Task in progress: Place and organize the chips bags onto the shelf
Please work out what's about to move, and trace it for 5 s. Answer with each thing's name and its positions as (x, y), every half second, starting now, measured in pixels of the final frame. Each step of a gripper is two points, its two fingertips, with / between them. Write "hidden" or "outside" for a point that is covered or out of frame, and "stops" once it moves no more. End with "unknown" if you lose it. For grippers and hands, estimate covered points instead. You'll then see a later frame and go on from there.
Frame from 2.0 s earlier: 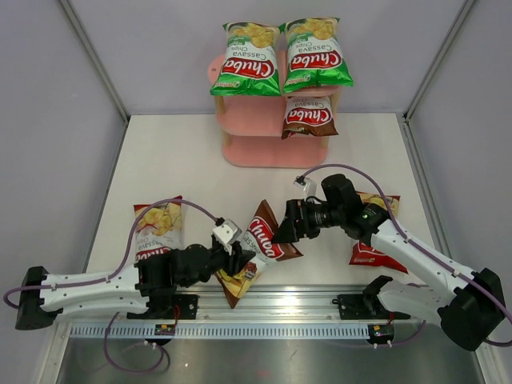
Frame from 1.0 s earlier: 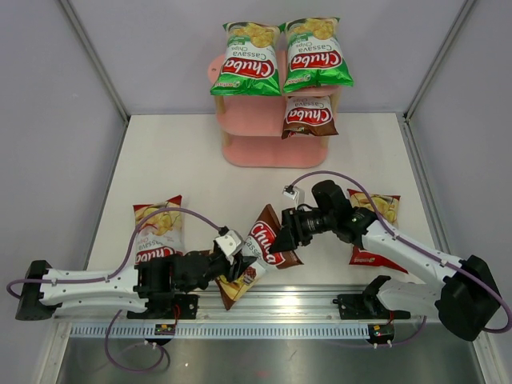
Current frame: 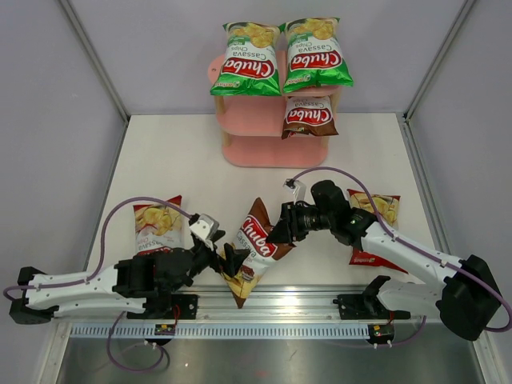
brown chips bag: (254, 250) (261, 233) (274, 208) (287, 192) (280, 200) (268, 204) (262, 213) (271, 231) (270, 237) (276, 224) (274, 193)
robot's left gripper: (226, 232)/(249, 249) (208, 219)/(233, 226) (205, 220)/(224, 220) (221, 222)/(237, 226) (249, 224)/(255, 240) (250, 231)/(251, 235) (249, 241)/(250, 247) (248, 251)/(249, 257) (247, 255)/(248, 262) (233, 222)/(247, 246) (154, 208)/(185, 207)
robot's right gripper: (267, 240)/(271, 238) (276, 228)/(279, 226) (295, 206)/(297, 205) (313, 195)/(314, 194) (311, 203)/(311, 201) (306, 210)/(306, 207) (302, 224)/(311, 211) (302, 224)/(316, 218) (293, 235)/(298, 230) (298, 224)/(304, 222) (296, 196)/(303, 198)

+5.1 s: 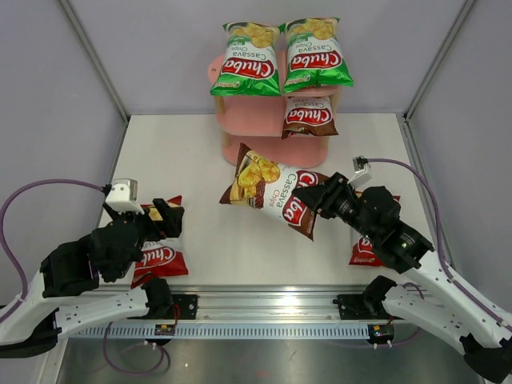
brown chips bag: (274, 189) (268, 155) (265, 137) (263, 123) (263, 112) (256, 106) (252, 102) (253, 100) stops
robot's left gripper: (150, 208)/(182, 207) (138, 206)/(172, 205) (128, 210)/(160, 206) (130, 209)/(162, 206) (135, 208)/(167, 205) (136, 208)/(168, 206) (137, 208)/(169, 207) (138, 208)/(169, 207) (138, 208)/(169, 206) (138, 208)/(169, 206) (142, 207)/(173, 205)
robot's right gripper: (295, 190)/(301, 193) (290, 157)/(294, 164) (277, 138)/(280, 145) (275, 126)/(277, 134) (269, 116)/(272, 125) (257, 113)/(260, 121) (252, 109)/(256, 117) (255, 109)/(257, 116) (256, 107)/(260, 124) (255, 110)/(262, 131) (260, 122)/(269, 140)

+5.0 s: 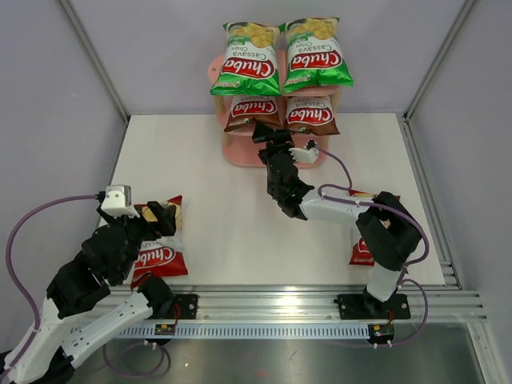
red chips bag: (158, 239) (158, 239) (158, 239) (158, 239) (158, 239) (160, 239) (189, 238) (216, 236) (222, 238) (227, 240) (237, 244)
robot's left gripper: (142, 207)/(173, 205) (142, 205)/(174, 200) (123, 206)/(153, 192) (123, 211)/(153, 198) (119, 216)/(146, 201) (129, 232)/(152, 215) (165, 228)/(184, 210) (208, 226)/(229, 213) (188, 215)/(212, 204) (198, 237)/(222, 231) (215, 246)/(237, 241)
robot's right gripper: (260, 123)/(270, 141) (267, 141)/(287, 153) (318, 179)/(341, 184) (305, 215)/(327, 208) (296, 232)/(314, 216) (292, 235)/(308, 216) (287, 236)/(304, 218) (284, 220)/(306, 210) (288, 217)/(312, 209) (294, 239)/(312, 223) (289, 247)/(303, 229)

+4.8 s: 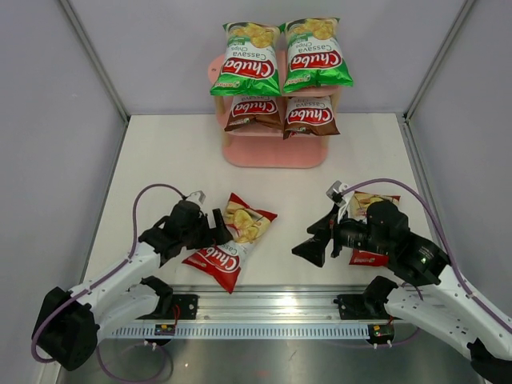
red chips bag: (232, 242) (247, 249) (247, 245) (230, 230) (222, 205) (232, 204) (248, 211) (262, 194) (273, 179) (275, 166) (268, 156)
robot's left gripper: (208, 241)/(232, 237) (227, 254)/(244, 248) (245, 243)/(245, 243) (222, 232)/(222, 232) (215, 214)/(215, 214) (225, 213)/(225, 213) (212, 224)/(216, 213) (177, 219)/(193, 206) (166, 218)/(190, 211) (179, 215)/(208, 217) (170, 218)/(197, 223)
robot's right gripper: (293, 249)/(307, 229) (284, 232)/(304, 223) (290, 227)/(312, 224) (274, 238)/(287, 242) (248, 239)/(258, 239) (245, 231)/(255, 228) (251, 231)/(253, 230) (267, 209)/(269, 209) (276, 192)/(278, 192) (277, 180)/(279, 181) (272, 168)/(274, 169)

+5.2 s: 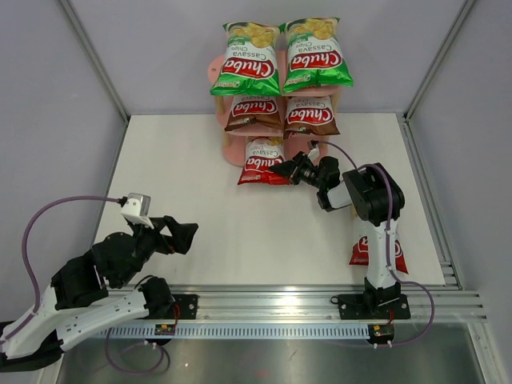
red chips bag: (265, 152) (257, 143) (248, 138) stops
robot's left gripper: (169, 219)/(196, 224) (167, 220)/(194, 224) (166, 220)/(192, 224) (165, 220)/(191, 224) (166, 220)/(192, 225) (166, 220)/(193, 224) (187, 222)/(214, 224) (266, 226)/(289, 231) (342, 244)/(360, 248) (353, 254)/(371, 255) (362, 250)/(371, 249)
robot's right gripper: (270, 168)/(271, 170) (261, 158)/(262, 159) (250, 154)/(251, 156) (250, 153)/(252, 156) (255, 158)/(260, 165) (274, 168)/(281, 176) (308, 172)/(327, 178) (340, 195)/(363, 204) (360, 211)/(384, 218) (361, 219)/(385, 225) (360, 223)/(383, 226)

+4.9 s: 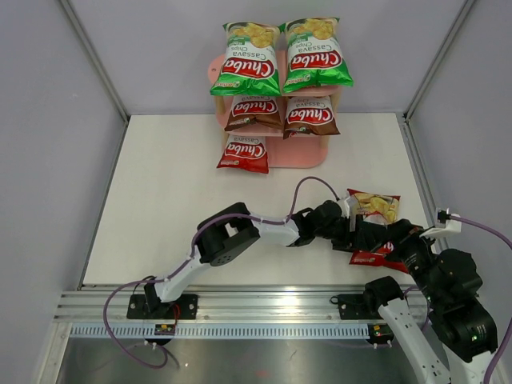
red chips bag: (377, 230) (361, 230) (306, 229) (257, 210) (240, 202) (249, 204) (258, 205) (270, 206) (282, 204) (298, 185) (307, 174)
robot's left gripper: (358, 250)/(374, 249) (356, 249)/(357, 249) (309, 249)/(311, 249) (265, 227)/(266, 227) (251, 219)/(252, 219) (262, 220)/(263, 219) (275, 225)/(276, 225) (278, 233)/(284, 232) (234, 234)/(251, 229) (213, 237)/(235, 233) (211, 236)/(234, 233)
robot's right gripper: (361, 221)/(384, 226) (357, 225)/(380, 227) (349, 222)/(370, 225) (313, 219)/(319, 230) (292, 223)/(294, 230) (280, 214)/(283, 218) (276, 210)/(281, 212) (284, 210)/(287, 209) (291, 207)/(296, 207) (305, 191)/(309, 193) (321, 175)/(324, 178)

